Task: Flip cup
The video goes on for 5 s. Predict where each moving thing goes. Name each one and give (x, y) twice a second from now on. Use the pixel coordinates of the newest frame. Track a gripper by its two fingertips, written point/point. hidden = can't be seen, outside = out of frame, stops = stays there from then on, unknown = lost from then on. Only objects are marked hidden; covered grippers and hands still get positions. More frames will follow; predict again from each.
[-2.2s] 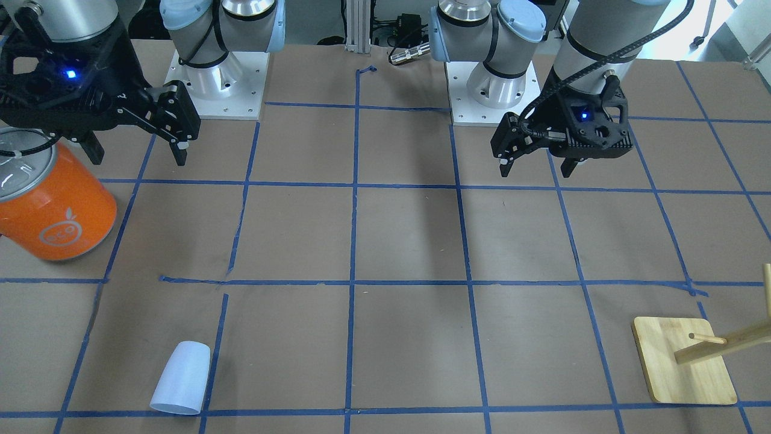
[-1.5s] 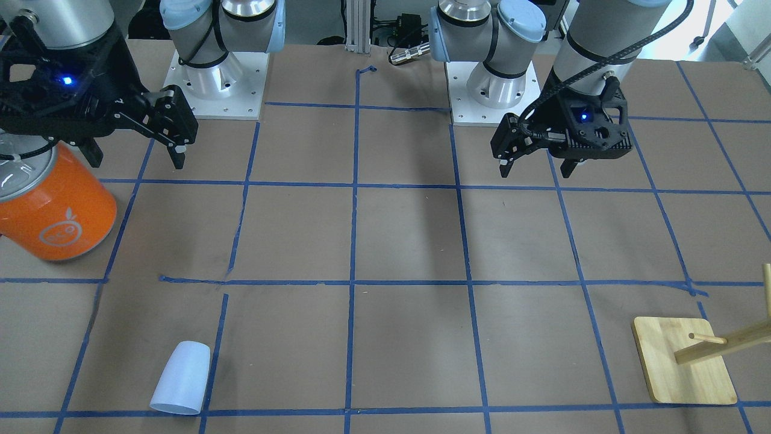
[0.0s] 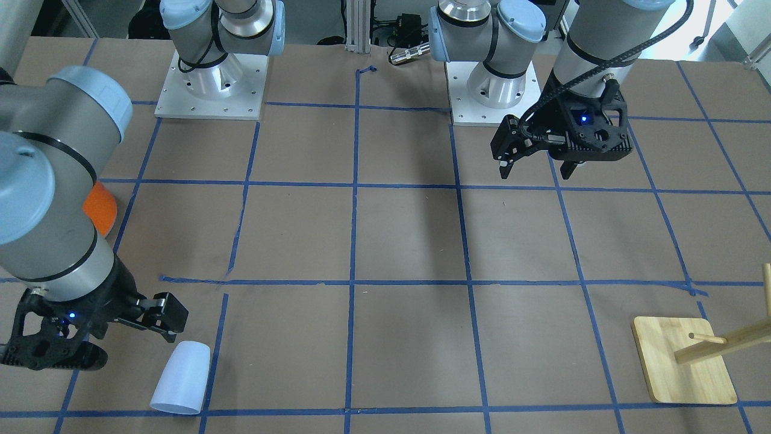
pale blue cup: (182, 377) (182, 377) (182, 377) (182, 377) (183, 377) (188, 376) (193, 375) (285, 353) (364, 331) (376, 313) (387, 296)
robot's left gripper: (560, 175)/(505, 175) (560, 175)/(505, 175) (561, 175)/(506, 175) (561, 176)/(505, 176) (561, 177)/(506, 177) (561, 178)/(506, 178) (561, 178)/(506, 178) (567, 179)/(511, 180) (575, 181)/(519, 183) stops
robot's right gripper: (176, 355)/(113, 351) (184, 380)/(125, 375) (191, 389)/(134, 385) (199, 393)/(145, 389) (206, 395)/(154, 392) (205, 395)/(160, 393) (231, 389)/(184, 390) (329, 354)/(285, 367) (395, 323)/(362, 348) (403, 294)/(380, 322) (409, 281)/(399, 314)

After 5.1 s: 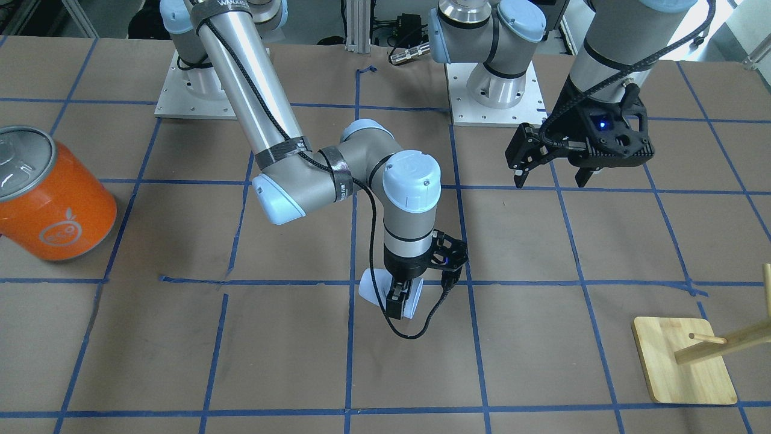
robot's left gripper: (575, 183)/(519, 184) (575, 183)/(519, 184) (574, 184)/(519, 185) (573, 184)/(518, 185) (574, 184)/(519, 185) (574, 184)/(519, 185) (573, 183)/(518, 185) (574, 184)/(518, 185) (571, 187)/(516, 188) (529, 222)/(481, 220) (485, 263)/(443, 261)
robot's right gripper: (411, 279)/(404, 312) (403, 278)/(403, 311) (397, 276)/(398, 309) (397, 275)/(398, 308) (397, 274)/(398, 307) (395, 274)/(397, 307) (397, 272)/(398, 307) (397, 267)/(397, 306) (368, 268)/(359, 310) (295, 240)/(256, 281) (234, 227)/(171, 258)

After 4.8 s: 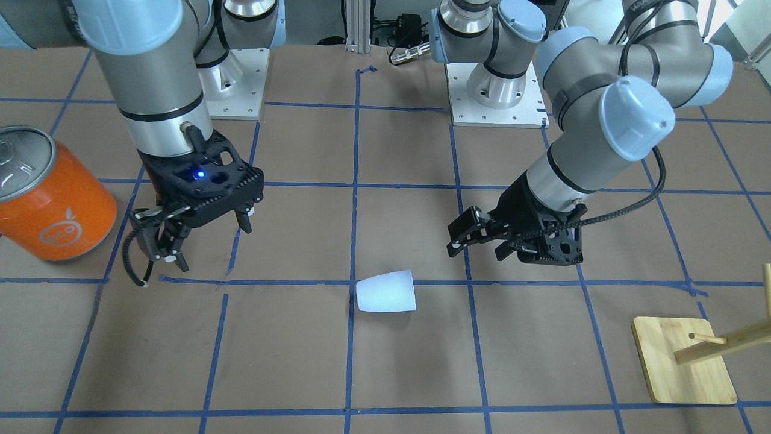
pale blue cup: (387, 292) (387, 292) (387, 292) (386, 292) (384, 293) (399, 299) (436, 311) (495, 329) (555, 348) (550, 343) (542, 338)
robot's left gripper: (497, 253)/(453, 250) (462, 277)/(423, 276) (431, 286)/(394, 285) (420, 292)/(385, 292) (402, 294)/(385, 295) (399, 304)/(396, 304) (433, 324)/(430, 324) (509, 342)/(506, 341) (537, 348)/(534, 347) (532, 347)/(529, 347) (532, 342)/(524, 341)
robot's right gripper: (246, 231)/(188, 266) (214, 204)/(146, 227) (203, 170)/(131, 180) (201, 164)/(129, 165) (205, 160)/(136, 159) stops

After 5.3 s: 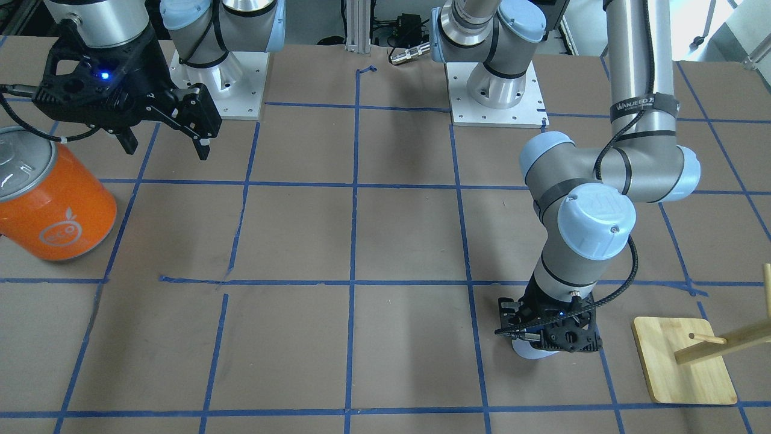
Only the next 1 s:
robot's left gripper: (545, 336)/(517, 335) (575, 281)/(519, 280) (587, 186)/(526, 186)

